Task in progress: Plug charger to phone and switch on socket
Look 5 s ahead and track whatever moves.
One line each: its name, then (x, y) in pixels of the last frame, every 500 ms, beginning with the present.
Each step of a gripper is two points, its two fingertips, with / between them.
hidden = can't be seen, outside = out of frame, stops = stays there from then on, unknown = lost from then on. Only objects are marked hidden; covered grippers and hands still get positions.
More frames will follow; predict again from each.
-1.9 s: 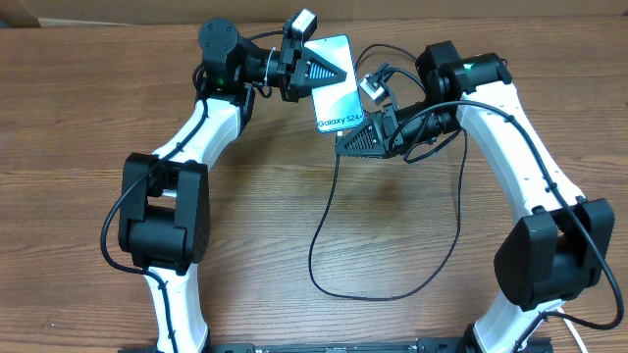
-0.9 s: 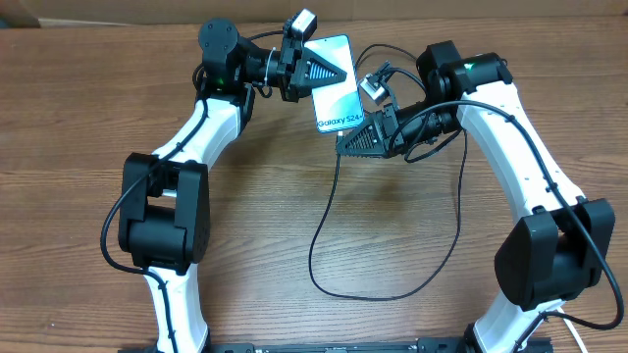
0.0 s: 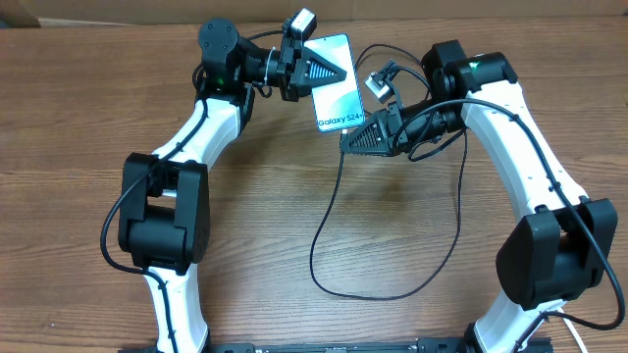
black charger cable plug: (343, 138) (343, 137) (344, 137) (345, 137) (345, 136) (347, 136) (349, 135) (352, 134) (355, 133) (357, 133) (362, 137)
robot's right gripper: (345, 149)/(345, 149) (344, 148)/(344, 148) (344, 148)/(344, 148) (341, 150)/(341, 150) (346, 147)/(346, 147) (347, 146)/(347, 146) (350, 144)/(350, 144) (353, 143)/(353, 143) (359, 140)/(359, 140) (359, 141)/(359, 141) (365, 143)/(365, 143)

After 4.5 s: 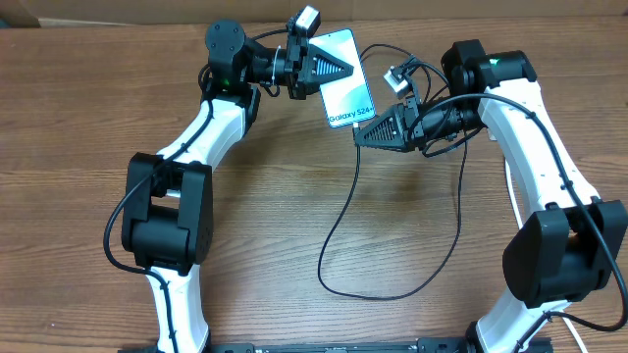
black charger cable plug: (356, 132) (362, 137) (360, 141) (355, 144) (350, 142) stops
robot's left gripper: (352, 73)/(352, 73) (354, 82)/(354, 82) (344, 79)/(344, 78) (344, 79)/(344, 79) (348, 81)/(348, 81) (349, 82)/(349, 82) (349, 82)/(349, 82) (349, 82)/(349, 82) (349, 83)/(349, 83) (349, 84)/(349, 84) (340, 80)/(340, 79)
robot's right gripper: (359, 141)/(359, 141) (365, 143)/(365, 143) (362, 154)/(362, 154) (353, 156)/(353, 156) (347, 151)/(347, 151) stops

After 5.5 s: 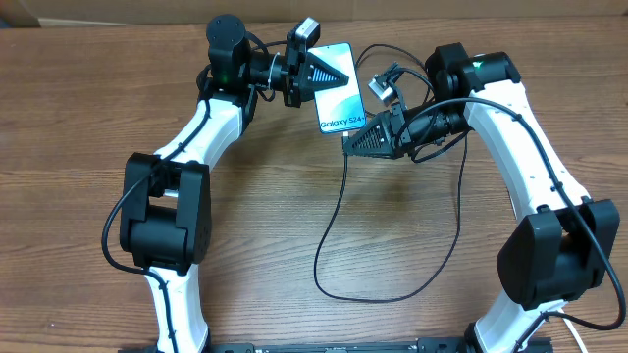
blue-screen Galaxy phone: (337, 88) (338, 88) (339, 88) (339, 88) (339, 88) (339, 86) (342, 84) (343, 82) (344, 81) (344, 85) (323, 80)
black charger cable plug: (345, 141) (345, 140) (346, 139) (346, 139) (346, 139) (347, 139) (350, 137) (353, 134) (356, 130) (353, 134) (334, 129)
robot's left gripper: (346, 82)/(346, 82) (346, 83)/(346, 83) (348, 83)/(348, 83) (348, 82)/(348, 82) (348, 82)/(348, 82) (349, 81)/(349, 81) (352, 79)/(352, 79) (355, 76)/(355, 76) (356, 76)/(356, 76) (367, 91)/(367, 91) (323, 69)/(323, 69)
robot's right gripper: (348, 151)/(348, 151) (347, 150)/(347, 150) (349, 149)/(349, 149) (351, 147)/(351, 147) (347, 149)/(347, 149) (348, 147)/(348, 147) (352, 145)/(352, 145) (359, 138)/(359, 138) (359, 134)/(359, 134) (361, 129)/(363, 133) (361, 127)/(365, 134)

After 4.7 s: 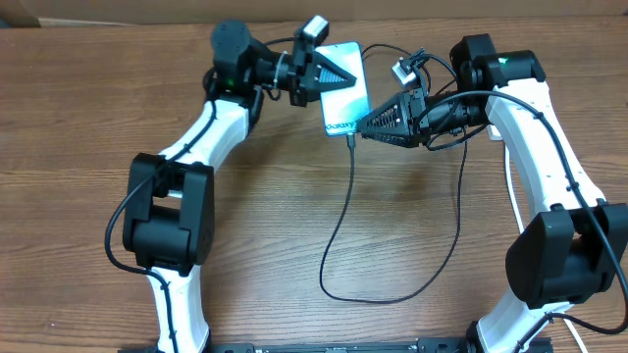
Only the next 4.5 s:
blue-screen Galaxy phone: (343, 88) (310, 75) (314, 91) (318, 107) (329, 117) (331, 124) (331, 126) (315, 128) stops
black charger cable plug: (350, 138) (323, 124) (329, 136) (336, 148) (345, 154) (347, 158) (343, 159) (329, 162) stops
robot's left gripper: (350, 81)/(350, 81) (320, 69)/(320, 69) (320, 84)/(320, 84) (323, 101)/(323, 100) (337, 112)/(337, 112) (334, 121)/(334, 120) (330, 123)/(337, 111) (310, 128)/(318, 115) (268, 132)/(285, 122) (197, 122)/(243, 101)
robot's right gripper: (361, 129)/(364, 134) (365, 123)/(371, 130) (384, 119)/(412, 131) (402, 109)/(431, 124) (402, 109)/(431, 124) (402, 110)/(431, 125) (402, 111)/(431, 126) (402, 111)/(431, 127) (402, 111)/(431, 127) (405, 109)/(437, 126)

